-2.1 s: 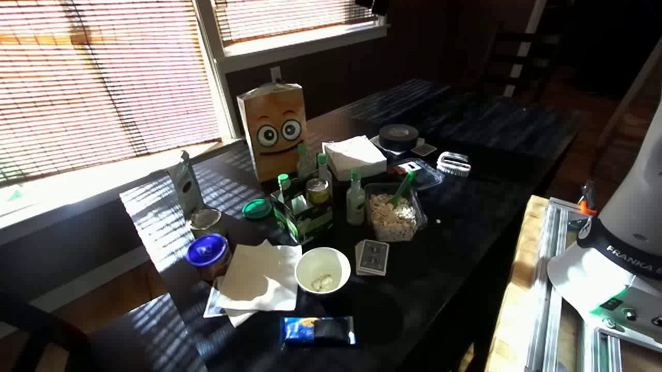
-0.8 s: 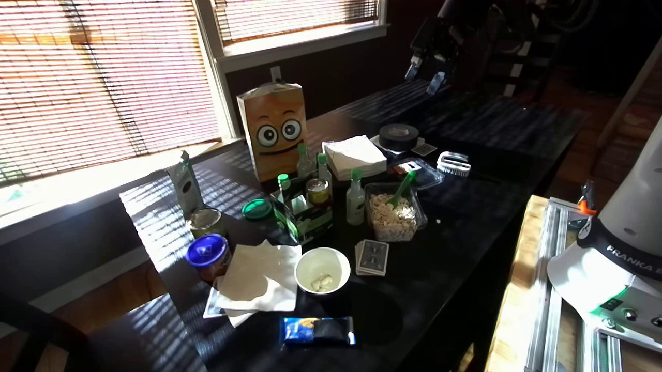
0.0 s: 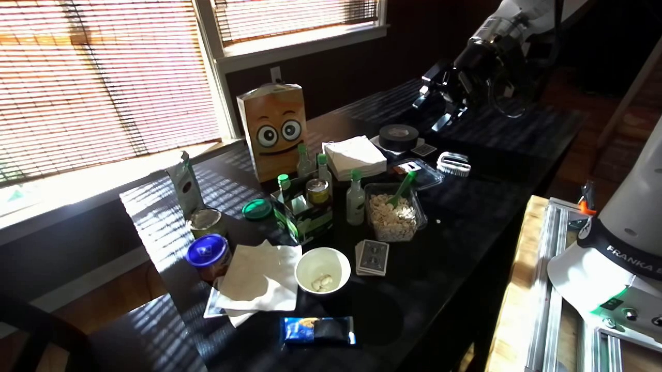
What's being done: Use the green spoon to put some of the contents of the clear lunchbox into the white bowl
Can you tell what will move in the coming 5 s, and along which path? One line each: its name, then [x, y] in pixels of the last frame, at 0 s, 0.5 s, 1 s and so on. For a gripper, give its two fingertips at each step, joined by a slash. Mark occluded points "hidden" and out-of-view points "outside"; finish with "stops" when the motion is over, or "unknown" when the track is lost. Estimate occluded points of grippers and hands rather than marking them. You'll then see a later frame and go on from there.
gripper: [436, 130]/[418, 109] [426, 135]/[406, 113] [429, 164]/[410, 142] [436, 173]/[419, 150] [433, 178]/[419, 158] [430, 173]/[424, 150] [429, 174]/[422, 151] [421, 175]/[415, 156] [415, 179]/[411, 165] [411, 180]/[408, 171] [410, 179]/[409, 175]

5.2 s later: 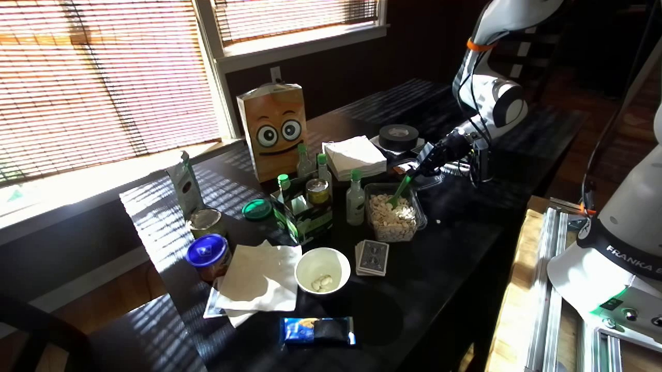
green spoon: [400, 191] [407, 185] [407, 188] [400, 200] [396, 197] [393, 193] [394, 194] [396, 188] [397, 183] [393, 180] [382, 185]
gripper: [410, 178]/[409, 176] [417, 170]/[416, 168] [418, 170]/[417, 169] [409, 184]/[408, 183] [403, 188]/[401, 186] [401, 185]/[399, 182] [405, 181]/[404, 179] [407, 177]/[406, 174] [409, 169]/[408, 166] [404, 164]/[404, 161] [398, 165]/[398, 161]

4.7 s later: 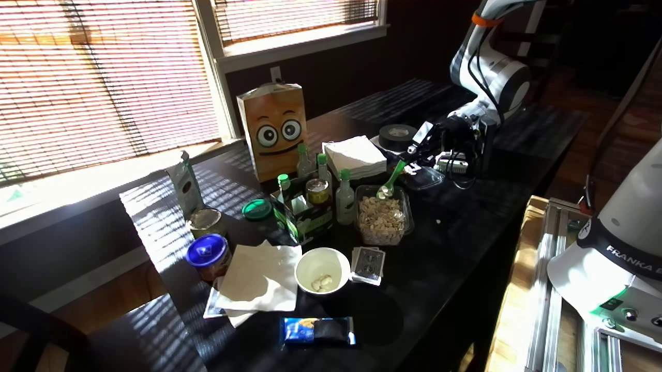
green spoon: [392, 180] [377, 188] [363, 198] [352, 210] [338, 216] [336, 217] [337, 219] [335, 217] [334, 216] [357, 199] [382, 188]
gripper: [404, 164]/[404, 161] [392, 167]/[392, 164] [376, 181]/[376, 178] [366, 188]/[365, 186] [352, 188]/[351, 187] [347, 193]/[346, 192] [348, 192]/[347, 191] [347, 191]/[347, 191] [346, 187]/[346, 187] [373, 172]/[373, 170] [396, 164]/[396, 162]

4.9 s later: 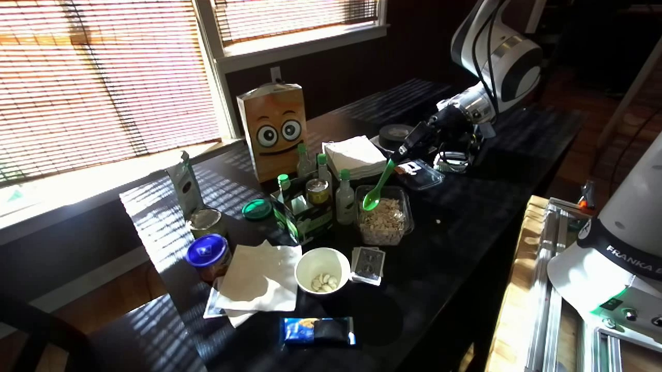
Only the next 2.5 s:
green spoon: [379, 186] [392, 192] [389, 183] [386, 179] [379, 180] [370, 181]
clear lunchbox with cereal: [384, 215] [384, 215] [381, 205] [378, 201] [374, 202] [371, 204]
gripper: [393, 163]/[393, 161] [403, 169]/[402, 168] [401, 164]/[400, 164] [399, 158]/[397, 157] [387, 164]/[385, 163] [400, 180]/[389, 178]

